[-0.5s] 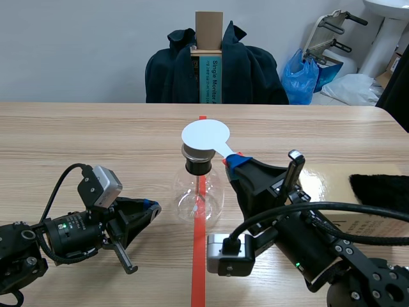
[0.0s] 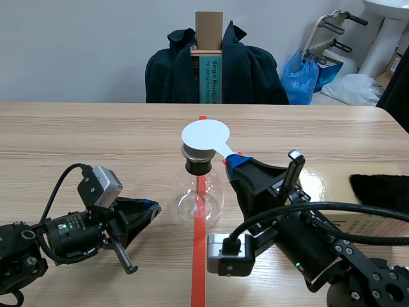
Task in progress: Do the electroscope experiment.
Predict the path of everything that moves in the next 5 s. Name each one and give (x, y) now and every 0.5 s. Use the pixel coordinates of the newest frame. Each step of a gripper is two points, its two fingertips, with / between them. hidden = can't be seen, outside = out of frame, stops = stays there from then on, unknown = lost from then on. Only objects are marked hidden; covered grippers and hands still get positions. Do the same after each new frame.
white round paddle with red-taped handle: (211, 140) (211, 140) (211, 140) (211, 140) (254, 127) (235, 132) (218, 137) (210, 141) (250, 128) (251, 127) (212, 140)
robot's right gripper: (230, 162)/(230, 161) (230, 162)/(230, 161) (230, 162)/(230, 161) (230, 162)/(231, 161) (268, 147)/(268, 146) (267, 147)/(267, 147) (232, 161)/(232, 160) (229, 162)/(229, 162) (262, 149)/(262, 148) (270, 146)/(270, 146) (229, 163)/(229, 162)

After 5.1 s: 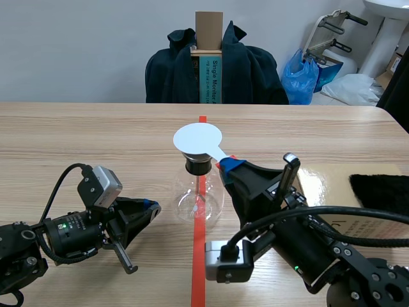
white round paddle with red-taped handle: (203, 143) (212, 139) (237, 113) (285, 53) (345, 18) (376, 93) (328, 183) stops
robot's left gripper: (157, 207)/(157, 207) (157, 207)/(157, 207) (157, 207)/(157, 207) (157, 207)/(157, 207) (118, 191)/(131, 207) (66, 166)/(83, 204) (61, 137)/(74, 186) (49, 126)/(85, 170) (46, 133)/(87, 179) (46, 134)/(87, 179) (40, 108)/(84, 152)
robot's right gripper: (224, 165)/(224, 164) (223, 166)/(223, 165) (251, 152)/(251, 151) (282, 136)/(282, 135) outside (390, 102)/(401, 92) (358, 211)/(362, 205) (341, 210)/(351, 193) (365, 157)/outside (345, 128)/outside (318, 138)/(394, 83)

